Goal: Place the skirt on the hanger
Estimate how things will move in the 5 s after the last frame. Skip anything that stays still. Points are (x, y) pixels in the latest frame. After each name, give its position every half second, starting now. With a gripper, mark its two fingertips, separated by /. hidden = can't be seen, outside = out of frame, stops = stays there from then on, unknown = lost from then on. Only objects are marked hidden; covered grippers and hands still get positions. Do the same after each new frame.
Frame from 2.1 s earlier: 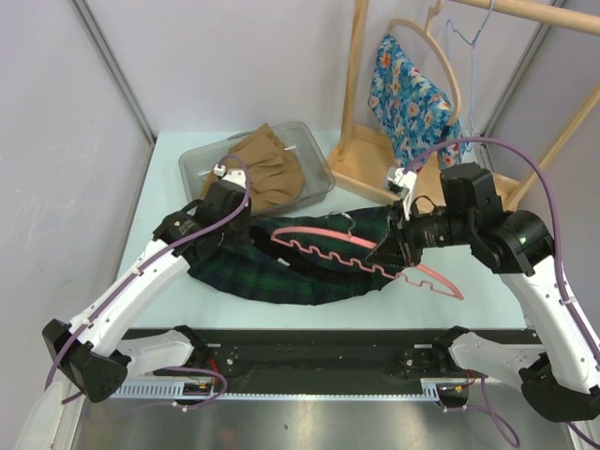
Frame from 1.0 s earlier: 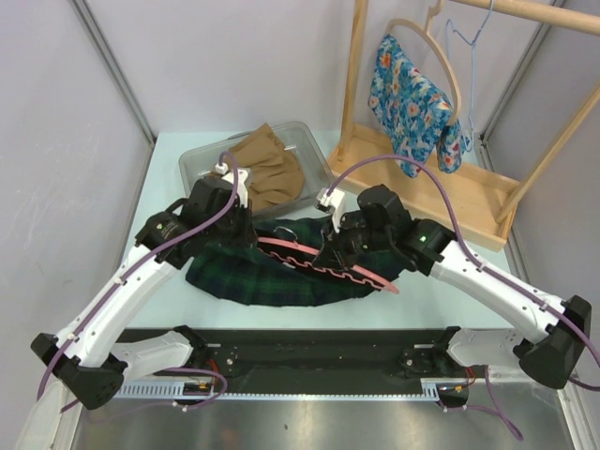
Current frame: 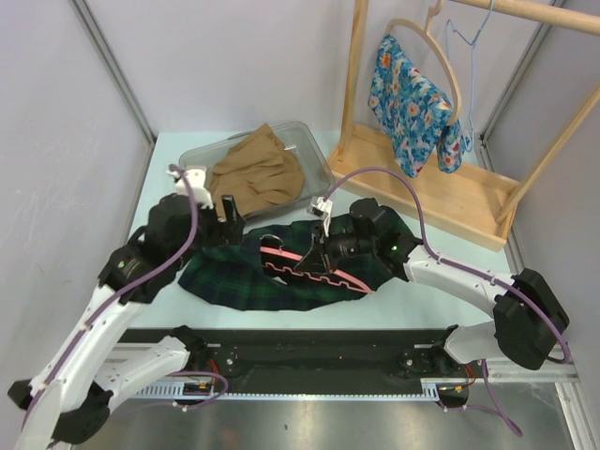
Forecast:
green plaid skirt: (292, 264) (287, 267) (276, 277) (270, 285) (270, 288) (270, 288) (268, 283) (267, 282) (268, 281) (271, 278) (277, 274)
pink hanger: (293, 263) (298, 256) (300, 258) (304, 261) (303, 260) (293, 252) (268, 233) (264, 229) stops
robot's left gripper: (211, 218)/(244, 220) (230, 230)/(255, 242) (242, 236)/(259, 257) (259, 247)/(270, 264) (272, 265)/(273, 267) (258, 251)/(260, 253) (237, 237)/(240, 239) (236, 234)/(239, 236) (234, 235)/(237, 237) (234, 241)/(237, 243) (235, 241)/(237, 244)
robot's right gripper: (294, 268)/(295, 267) (304, 258)/(304, 256) (312, 261)/(311, 260) (314, 264)/(313, 263) (313, 265)/(312, 264) (311, 228)/(321, 215) (346, 232)/(362, 224) (342, 290)/(357, 280) (354, 266)/(354, 266) (359, 221)/(359, 221) (354, 205)/(354, 205)

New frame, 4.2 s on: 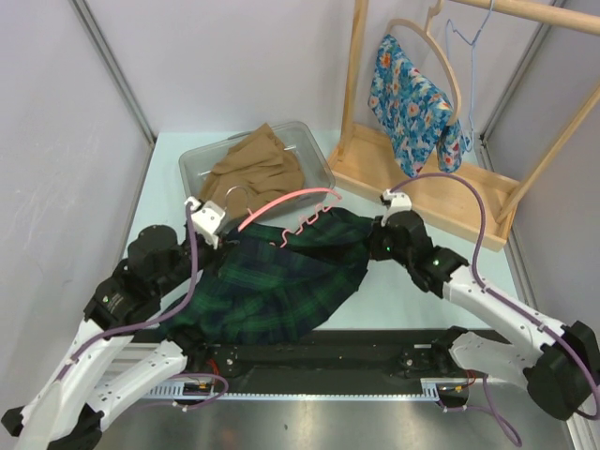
green plaid skirt: (268, 280) (274, 276) (280, 272) (286, 267) (284, 267) (284, 266) (289, 265) (292, 265) (292, 263) (294, 261) (300, 262)
pink hanger: (264, 229) (266, 228) (268, 226) (270, 225) (265, 221) (262, 222) (271, 226) (274, 224) (269, 220) (264, 214) (270, 217)
robot's left gripper: (234, 238)/(237, 240) (235, 241)/(238, 244) (234, 241)/(237, 243) (238, 241)/(241, 243) (231, 236)/(233, 239) (234, 240)/(237, 243) (236, 238)/(239, 240) (241, 235)/(243, 237) (230, 232)/(233, 234) (223, 228)/(226, 230) (233, 225)/(236, 227)
robot's right gripper: (365, 242)/(365, 242) (354, 206)/(354, 206) (358, 198)/(358, 198) (364, 178)/(364, 178) (356, 183)/(356, 183) (355, 176)/(355, 176) (358, 178)/(358, 178) (351, 182)/(351, 182) (364, 184)/(364, 184) (354, 188)/(354, 188) (331, 178)/(331, 178)

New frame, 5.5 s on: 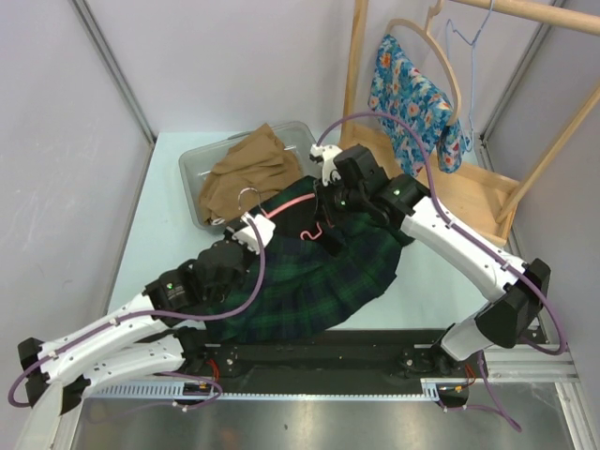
green plaid skirt: (307, 265) (309, 278) (312, 282) (314, 281) (317, 279) (315, 280) (315, 281) (313, 287) (319, 288) (346, 268) (353, 262)
pink hanger: (281, 225) (294, 240) (298, 244) (297, 247) (299, 252) (301, 254) (304, 255) (303, 259) (306, 249) (321, 208) (327, 206)
robot's left gripper: (246, 234)/(248, 236) (265, 248)/(268, 250) (266, 249)/(269, 251) (267, 251)/(270, 253) (267, 253)/(270, 255) (271, 254)/(274, 257) (273, 256)/(275, 258) (274, 258)/(276, 260) (260, 241)/(272, 252) (227, 210)/(262, 218) (227, 224)/(260, 226)
robot's right gripper: (315, 218)/(315, 218) (321, 241)/(321, 241) (312, 256)/(312, 256) (320, 242)/(334, 225) (365, 217)/(375, 204) (361, 238)/(368, 224) (355, 234)/(363, 219) (347, 244)/(349, 234) (347, 242)/(347, 240) (376, 206)/(378, 204) (390, 204)/(392, 202)

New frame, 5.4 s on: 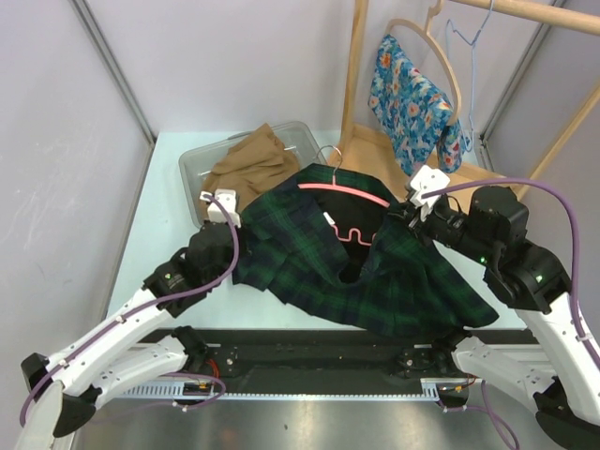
green plaid skirt: (357, 259) (357, 259) (359, 259) (353, 265) (348, 274) (342, 280) (333, 273) (323, 265) (326, 276) stops
pink hanger: (330, 207) (337, 203) (336, 203) (323, 222) (318, 237) (317, 242) (313, 235) (308, 228) (313, 236) (316, 240) (318, 234)
robot's left gripper: (244, 226)/(244, 226) (233, 228)/(233, 228) (205, 207)/(242, 210) (251, 203)/(278, 230) (272, 231)/(280, 246) (274, 239)/(275, 242) (253, 225)/(256, 228) (259, 222)/(261, 225) (268, 231)/(269, 235) (270, 234)/(271, 238) (261, 214)/(277, 240)
robot's right gripper: (391, 209)/(394, 207) (400, 210)/(402, 207) (397, 209)/(399, 206) (383, 217)/(385, 214) (381, 229)/(382, 225) (380, 225)/(381, 222) (374, 204)/(393, 180) (353, 201)/(368, 170) (325, 212)/(327, 184) (315, 225)/(314, 218) (314, 222)/(314, 220)

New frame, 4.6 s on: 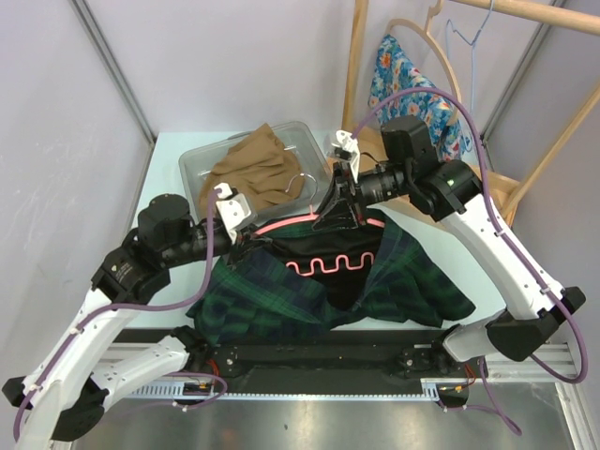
green plaid skirt: (327, 278) (329, 279) (345, 240) (372, 225) (386, 247) (405, 250) (439, 242) (469, 208) (493, 162) (500, 163) (503, 147)
pink hanger: (316, 240) (318, 233) (349, 193) (375, 191) (410, 217) (451, 219) (485, 201) (513, 160) (530, 115) (540, 112) (546, 98)
robot's left gripper: (270, 235)/(271, 238) (255, 202)/(279, 235) (205, 168)/(245, 186) (209, 173)/(248, 188) (223, 178)/(260, 192) (226, 180)/(263, 195) (230, 181)/(266, 196) (226, 181)/(262, 197) (227, 181)/(263, 197) (230, 181)/(266, 196) (239, 179)/(274, 195)
robot's right gripper: (312, 225)/(312, 221) (317, 220)/(317, 218) (351, 173)/(353, 171) (380, 166)/(382, 165) (423, 208)/(425, 208) (462, 225)/(465, 226) (498, 197)/(500, 199) (530, 146)/(533, 148) (556, 94)/(559, 94) (557, 99)/(560, 99) (569, 76)/(571, 76)

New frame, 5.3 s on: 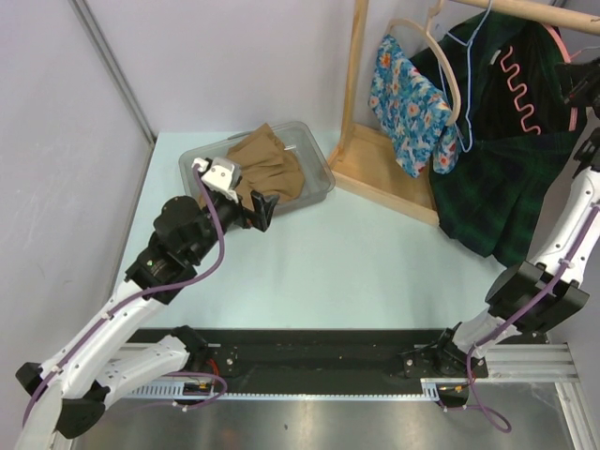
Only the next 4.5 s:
green plaid skirt: (502, 136) (497, 140) (512, 145) (522, 154) (529, 161) stops
pink hanger: (545, 87) (551, 79) (564, 79) (571, 87) (574, 94) stops
brown skirt: (253, 176) (253, 176) (253, 176) (253, 176) (253, 176) (253, 176) (253, 176) (253, 176) (246, 178) (255, 190)
robot's left gripper: (243, 177)/(278, 194) (244, 177)/(279, 193) (244, 176)/(279, 191) (244, 180)/(280, 190) (228, 201)/(262, 199) (214, 222)/(242, 218) (227, 218)/(235, 217) (232, 206)/(232, 206) (233, 160)/(233, 160) (218, 100)/(218, 100)
robot's right gripper: (560, 64)/(563, 64) (566, 58)/(569, 58) (582, 62)/(586, 63) (575, 54)/outside (500, 58)/(556, 58) (385, 125)/(428, 107) (352, 144)/(392, 123) (350, 154)/(388, 135) (353, 160)/(391, 140) (367, 158)/(409, 140)

